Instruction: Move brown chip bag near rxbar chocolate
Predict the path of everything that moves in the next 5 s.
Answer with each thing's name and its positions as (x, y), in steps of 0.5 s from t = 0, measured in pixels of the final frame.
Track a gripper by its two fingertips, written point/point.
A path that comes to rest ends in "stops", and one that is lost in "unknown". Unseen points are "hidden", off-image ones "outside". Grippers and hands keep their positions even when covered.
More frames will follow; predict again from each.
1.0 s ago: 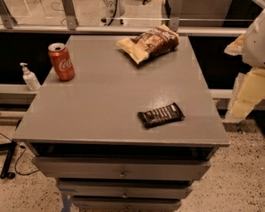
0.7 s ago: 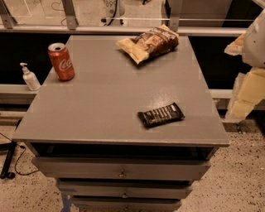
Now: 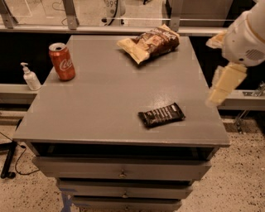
brown chip bag: (149, 44) (149, 44) (149, 44) (149, 44) (149, 44) (146, 44) (144, 44) (146, 45) (150, 47) (156, 58) (163, 69)
robot gripper with yellow fingers: (210, 104)/(207, 43) (184, 85)/(187, 35) (169, 73)/(175, 31) (158, 65)/(166, 31) (151, 60)/(160, 32) (149, 53)/(156, 34) (151, 45)/(154, 36) (155, 39)/(154, 36) (159, 39)/(158, 36) (165, 51)/(164, 48) (174, 68)/(173, 65)

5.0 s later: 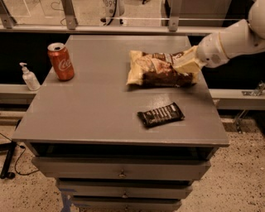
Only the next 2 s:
brown chip bag: (163, 69) (169, 80) (171, 89) (170, 91) (169, 93)
robot gripper with yellow fingers: (174, 68)/(173, 65) (181, 78)/(180, 75) (183, 84)/(182, 80) (184, 90)/(182, 78) (185, 96)/(183, 77)

